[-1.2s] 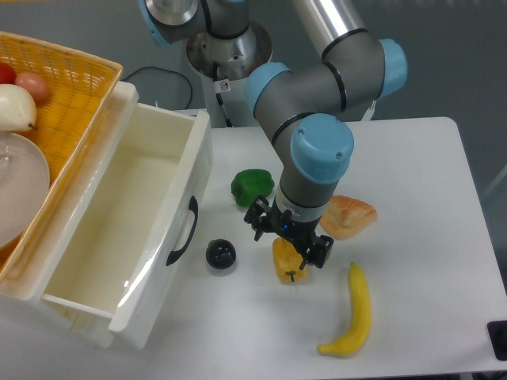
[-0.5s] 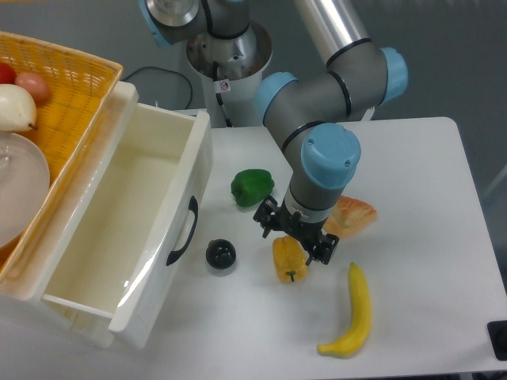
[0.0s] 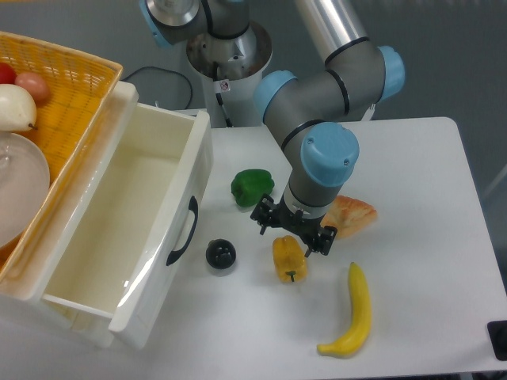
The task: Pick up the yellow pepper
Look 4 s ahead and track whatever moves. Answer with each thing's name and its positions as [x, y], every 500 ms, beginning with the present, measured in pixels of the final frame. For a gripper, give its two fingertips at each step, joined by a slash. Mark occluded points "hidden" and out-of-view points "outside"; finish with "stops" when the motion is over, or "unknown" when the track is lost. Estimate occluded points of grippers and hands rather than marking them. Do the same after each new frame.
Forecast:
gripper: [306, 251]/[266, 230] [309, 247]/[264, 239] [311, 243]/[268, 237] [307, 254]/[266, 248] [311, 258]/[269, 253] [313, 264]/[272, 259] [306, 263]/[277, 259] [304, 267]/[290, 265] [296, 265]/[281, 258]

